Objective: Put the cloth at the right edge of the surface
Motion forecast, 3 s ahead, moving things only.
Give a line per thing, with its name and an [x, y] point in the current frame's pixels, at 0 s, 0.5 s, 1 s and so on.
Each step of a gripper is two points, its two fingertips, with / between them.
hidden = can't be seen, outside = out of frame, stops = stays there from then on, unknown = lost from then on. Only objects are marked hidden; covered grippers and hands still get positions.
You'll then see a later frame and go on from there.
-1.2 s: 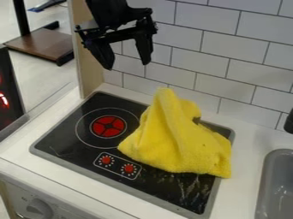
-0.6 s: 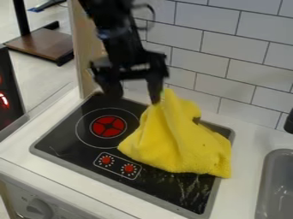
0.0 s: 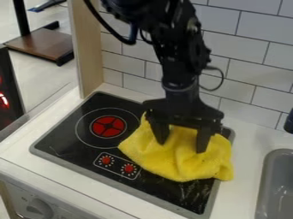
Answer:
yellow cloth: [178, 145] [179, 146] [174, 142] [138, 128] [99, 120] [83, 122] [84, 122]
black robot gripper: [162, 144]/[200, 153] [163, 150]/[200, 159] [158, 147]/[194, 156] [123, 134]/[158, 138] [84, 127]/[119, 126] [70, 128]/[105, 125] [74, 123]/[110, 117]

